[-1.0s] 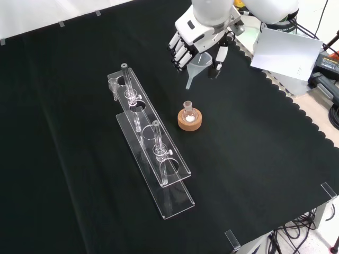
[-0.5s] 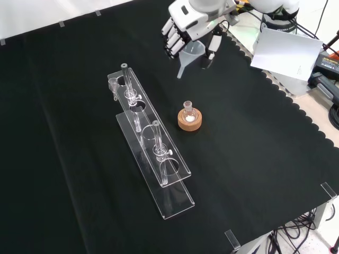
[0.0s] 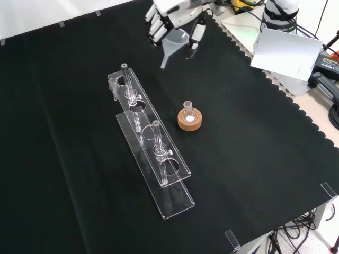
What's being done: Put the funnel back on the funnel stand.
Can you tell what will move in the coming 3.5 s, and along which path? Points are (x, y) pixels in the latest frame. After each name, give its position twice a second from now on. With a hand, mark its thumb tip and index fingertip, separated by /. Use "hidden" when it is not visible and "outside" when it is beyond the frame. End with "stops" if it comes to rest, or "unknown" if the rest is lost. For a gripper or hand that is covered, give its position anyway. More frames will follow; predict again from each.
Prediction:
translucent plastic funnel: (173, 43) (154, 41) (136, 39) (131, 53) (130, 55) (130, 61) (120, 75) (121, 74)
five-fingered robot hand: (188, 57)/(155, 46) (169, 56)/(136, 43) (150, 55)/(117, 41) (147, 67)/(112, 56) (146, 70)/(111, 59) (144, 76)/(112, 66) (146, 79)/(94, 73) (153, 76)/(97, 68)

